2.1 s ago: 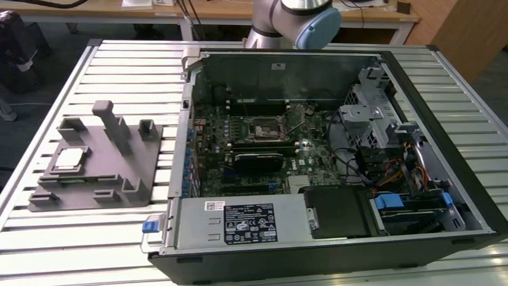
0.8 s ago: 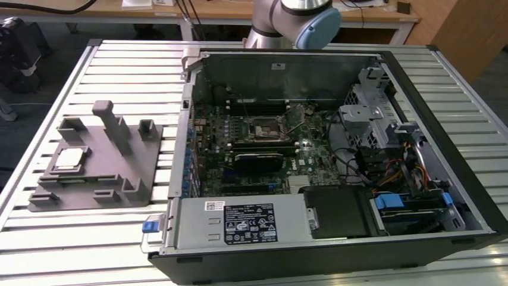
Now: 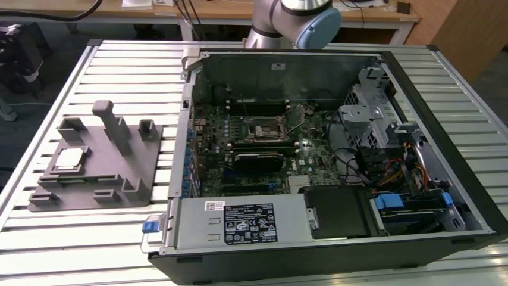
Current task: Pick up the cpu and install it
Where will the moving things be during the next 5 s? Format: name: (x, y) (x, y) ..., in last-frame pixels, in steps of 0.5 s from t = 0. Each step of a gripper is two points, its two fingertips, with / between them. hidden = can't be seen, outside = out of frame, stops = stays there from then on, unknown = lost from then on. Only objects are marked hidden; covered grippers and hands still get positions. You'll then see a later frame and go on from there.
gripper: (43, 100)/(4, 101) (46, 104)/(7, 105) (48, 106)/(9, 107) (49, 109)/(11, 111) (52, 113)/(14, 115) (55, 117)/(18, 119) (59, 122)/(22, 123) (60, 124)/(24, 125) (62, 128)/(27, 129) (65, 131)/(29, 133) (66, 133)/(31, 135)

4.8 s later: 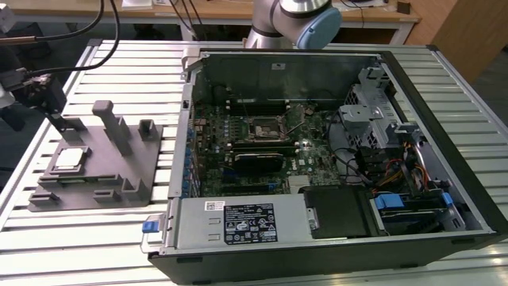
gripper: (65, 132)/(30, 133) (68, 135)/(33, 137) (70, 138)/(36, 140) (72, 141)/(39, 143) (75, 144)/(41, 146) (76, 146)/(43, 147) (78, 148)/(46, 149) (81, 150)/(49, 152) (83, 153)/(51, 154) (85, 155)/(54, 157) (86, 157)/(55, 158)

